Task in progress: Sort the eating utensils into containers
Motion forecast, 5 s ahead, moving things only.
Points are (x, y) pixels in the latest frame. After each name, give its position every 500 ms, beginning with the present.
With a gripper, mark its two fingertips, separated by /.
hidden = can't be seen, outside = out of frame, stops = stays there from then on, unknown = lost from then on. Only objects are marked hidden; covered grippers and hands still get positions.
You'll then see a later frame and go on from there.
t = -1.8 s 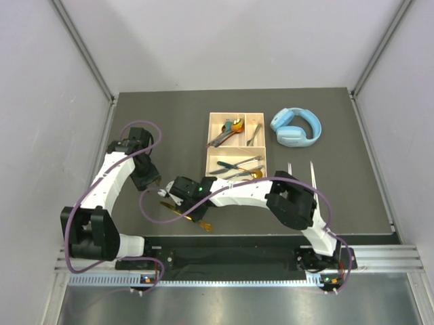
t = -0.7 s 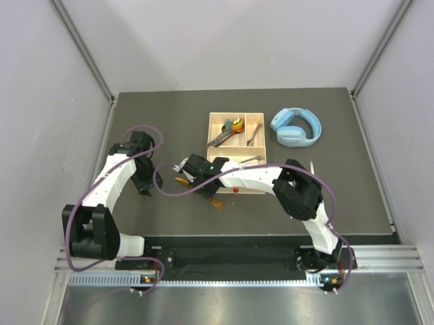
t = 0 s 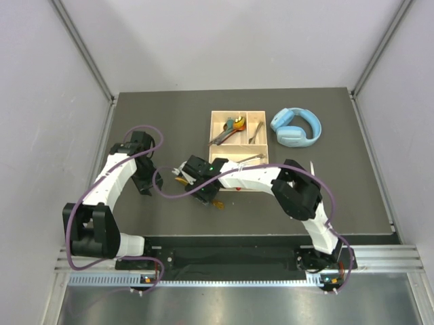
robot's right gripper: (205, 202)/(211, 194) (208, 198)/(208, 198) (206, 198)/(206, 198) (200, 199)/(205, 192) (212, 212)/(219, 200) (211, 208)/(216, 201) (211, 205)/(211, 204) (211, 203)/(211, 203) (205, 205)/(210, 197) (202, 202)/(203, 201) (202, 201)/(202, 201)

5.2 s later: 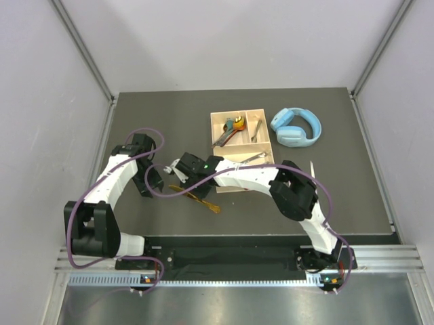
robot's left gripper: (152, 196)/(160, 192) (152, 197)/(160, 192) (152, 197)/(159, 193) (152, 197)/(159, 192) (158, 199)/(166, 194) (162, 193)/(170, 187) (166, 191)/(173, 186) (167, 193)/(174, 189) (174, 187)/(180, 182) stops

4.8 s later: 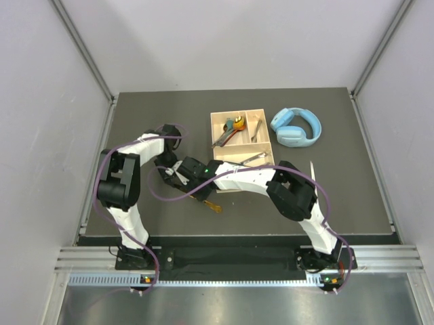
robot's right gripper: (200, 198)/(200, 198) (200, 198)/(200, 198) (201, 199)/(201, 198) (200, 203)/(204, 198) (202, 201)/(202, 201) (203, 200)/(203, 200) (203, 205)/(209, 197) (208, 208)/(213, 202) (203, 207)/(207, 203) (204, 205)/(205, 203) (203, 204)/(203, 203)

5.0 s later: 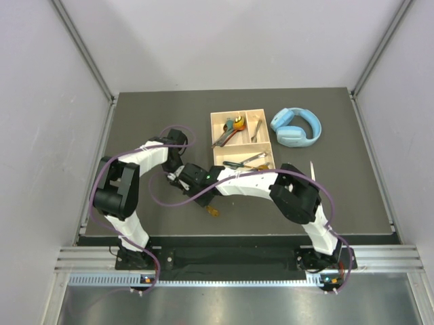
gold knife: (197, 196) (197, 196) (197, 197) (198, 199) (199, 191) (196, 185) (195, 176) (215, 164) (235, 161) (240, 169) (239, 172)
robot's left gripper: (180, 188)/(183, 186) (180, 188)/(183, 186) (180, 188)/(183, 186) (177, 191)/(181, 190) (175, 182)/(179, 181) (176, 173)/(180, 171) (178, 155)/(183, 153) (180, 145)/(184, 143) (179, 149)/(183, 148) (178, 156)/(182, 155) (177, 158)/(181, 157)
robot's right gripper: (203, 204)/(203, 203) (202, 203)/(203, 203) (203, 203)/(203, 202) (206, 202)/(206, 202) (205, 195)/(205, 195) (202, 190)/(202, 189) (201, 180)/(202, 180) (220, 168)/(220, 167) (241, 166)/(241, 165) (251, 165)/(251, 164) (267, 145)/(271, 143)

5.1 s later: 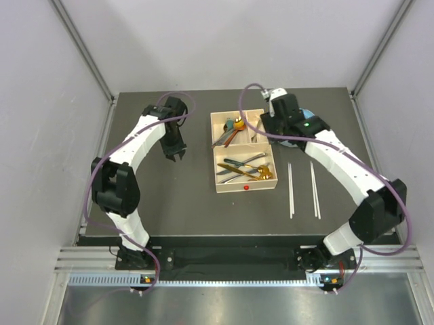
white chopstick: (292, 189) (292, 189) (292, 189) (292, 189) (292, 189) (292, 189) (291, 183) (290, 176) (289, 168) (274, 151) (259, 134)
robot's left gripper: (175, 160)/(180, 159) (177, 163)/(182, 162) (181, 168)/(185, 167) (181, 168)/(186, 167) (185, 165)/(190, 163) (185, 166)/(190, 164) (185, 166)/(190, 164) (184, 169)/(189, 168) (184, 169)/(189, 168) (182, 171)/(186, 169) (179, 175)/(184, 174)
robot's right gripper: (273, 134)/(287, 129) (300, 150)/(320, 149) (289, 176)/(305, 176) (287, 180)/(302, 180) (285, 185)/(299, 184) (288, 185)/(298, 185) (293, 185)/(293, 185) (290, 181)/(290, 181) (288, 162)/(288, 161) (264, 121)/(264, 121) (255, 128)/(256, 128)

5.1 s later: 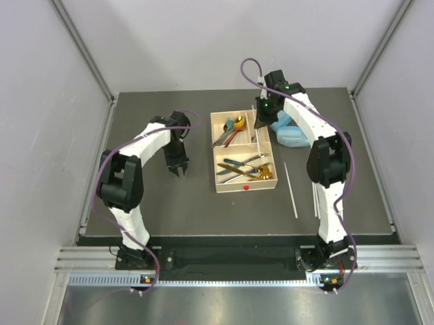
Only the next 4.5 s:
white chopstick: (256, 131) (255, 144) (252, 159) (245, 168) (243, 173) stops
robot's left gripper: (179, 175)/(183, 174) (180, 175)/(184, 174) (179, 180)/(183, 179) (177, 190)/(181, 189) (176, 193)/(181, 192) (175, 195)/(180, 194) (178, 187)/(182, 186) stops
robot's right gripper: (255, 128)/(256, 128) (246, 147)/(246, 147) (246, 154)/(246, 153) (241, 170)/(241, 169) (238, 179)/(240, 175) (245, 164)/(254, 154) (285, 157)/(298, 153) (281, 179)/(292, 177) (284, 184)/(293, 183) (289, 182)/(289, 182)

